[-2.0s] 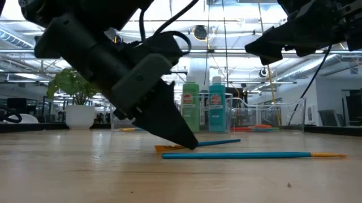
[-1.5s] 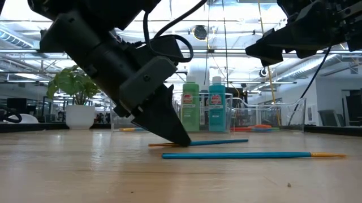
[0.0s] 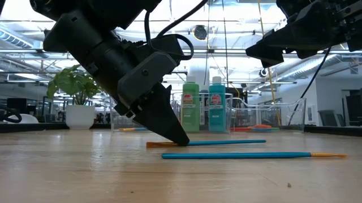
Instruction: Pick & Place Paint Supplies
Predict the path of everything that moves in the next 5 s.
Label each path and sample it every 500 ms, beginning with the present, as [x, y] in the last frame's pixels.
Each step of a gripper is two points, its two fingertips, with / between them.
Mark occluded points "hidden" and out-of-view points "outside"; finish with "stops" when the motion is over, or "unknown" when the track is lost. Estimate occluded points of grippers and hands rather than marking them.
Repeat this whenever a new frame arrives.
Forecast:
blue flat-tip paintbrush: [206, 143] [202, 135] [197, 127] [191, 93] [173, 44] [164, 19] [166, 10] [168, 6] [170, 11] [171, 16] [181, 25]
robot's left gripper: [165, 157]/[165, 157] [167, 130]/[167, 130] [169, 114]/[169, 114] [169, 108]/[169, 108] [161, 21]/[161, 21] outside outside [162, 5]/[162, 5] [162, 9]/[162, 9] [162, 16]/[162, 16] [161, 19]/[161, 17]
robot's right gripper: [264, 43]/[249, 53] [264, 44]/[249, 54] [265, 45]/[249, 55] [265, 47]/[250, 57] [269, 60]/[256, 67] [257, 42]/[245, 53] [236, 17]/[224, 32] outside/[189, 15] outside/[189, 9] outside/[190, 2] outside

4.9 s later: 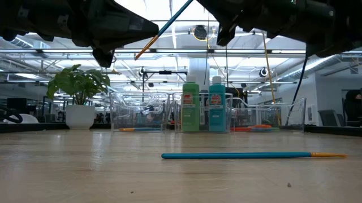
blue flat-tip paintbrush: [172, 20] [215, 43] [215, 58] [214, 58] [215, 39] [188, 23] [166, 16] [163, 21] hidden hidden hidden
robot's left gripper: [161, 18]/[161, 18] [179, 20]/outside [228, 41]/[242, 15] [228, 40]/[230, 37] [232, 10]/[233, 8] outside [173, 12]/[174, 11] [172, 2]/[172, 1] outside outside outside
robot's right gripper: outside [220, 9]/[220, 9] [222, 15]/[222, 15] [223, 16]/[222, 17] [263, 10]/[255, 18] [280, 1]/[272, 10] [277, 4]/[270, 11] [274, 8]/[268, 15] [274, 11]/[268, 17] stops

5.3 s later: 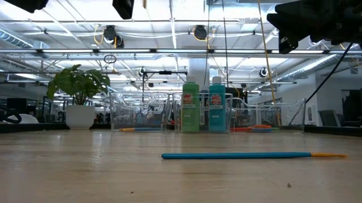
blue flat-tip paintbrush: [145, 2] [156, 5] [154, 8] [133, 20] [125, 26] [140, 37] [144, 76] [143, 88] [143, 101] [142, 114] [141, 127]
robot's left gripper: outside outside outside outside [123, 19]/[124, 18] [143, 23]/[144, 22] [150, 67]/[151, 67] [149, 78]/[157, 75] [150, 76]/[162, 69] [159, 55]/[168, 39] [157, 45]/[166, 27]
robot's right gripper: [274, 11]/[268, 18] [274, 12]/[268, 18] [274, 12]/[268, 19] [274, 12]/[268, 19] [274, 13]/[268, 19] [274, 13]/[267, 19] [273, 13]/[267, 19] [273, 12]/[267, 18] [274, 12]/[267, 18] outside outside/[322, 110]

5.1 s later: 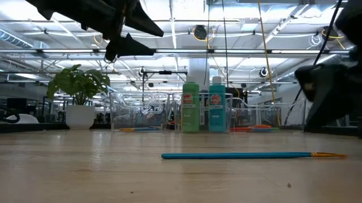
blue round-tip paintbrush: [253, 155] [253, 155] [254, 157] [256, 98] [246, 94] [246, 85] [248, 72] [244, 54] [241, 37] [233, 30] [223, 29]
robot's left gripper: [157, 45]/[166, 26] [157, 44]/[166, 25] [157, 44]/[166, 25] [156, 45]/[165, 26] [157, 44]/[165, 25] [165, 62]/[175, 43] [177, 65]/[187, 49] [185, 46]/[194, 28] [186, 40]/[195, 22] [189, 24]/[196, 1] [191, 19]/outside
robot's right gripper: [360, 126]/[313, 120] [338, 179]/[312, 171] [322, 183]/[321, 183] [291, 104]/[291, 104] [274, 95]/[274, 95] [273, 96]/[273, 96] [271, 82]/[271, 82] [267, 63]/[267, 63] [263, 49]/[263, 49] [259, 44]/[259, 44] [240, 43]/[240, 43]

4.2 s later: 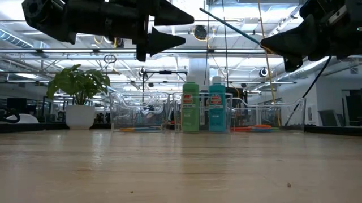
blue round-tip paintbrush: [239, 32] [229, 30] [219, 28] [209, 26] [209, 28] [210, 32] stops
robot's left gripper: [187, 33]/[195, 13] [191, 20]/outside [191, 18]/outside [191, 18]/outside [192, 13]/outside [193, 9]/[194, 7] stops
robot's right gripper: [261, 46]/[261, 46] [253, 43]/[253, 43] [233, 40]/[233, 40] [229, 40]/[229, 40] [229, 42]/[229, 42] [229, 45]/[229, 45] [230, 44]/[228, 48] [245, 36]/[238, 50] [271, 43]/[261, 54] [283, 40]/[272, 50] [300, 56]/[283, 64]

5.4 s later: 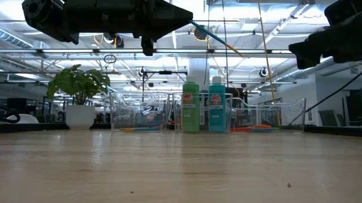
blue round-tip paintbrush: [210, 34] [210, 34] [201, 22] [186, 25] [165, 53] [144, 81] [135, 100] [139, 114] [141, 128] stops
robot's left gripper: [194, 9]/[194, 7] [194, 10]/[194, 7] [191, 11]/[192, 10] outside [156, 38]/[157, 38] [137, 70]/[138, 69] [136, 80]/[137, 80] [140, 91]/[142, 91] [135, 91]/[148, 90] [147, 30]/[155, 15] outside
robot's right gripper: [309, 59]/[291, 65] [312, 72]/[302, 74] [306, 70]/[303, 71] [306, 71]/[304, 71] [306, 72]/[304, 72] [306, 75]/[304, 76] [306, 75]/[304, 76] [305, 72]/[303, 73] stops

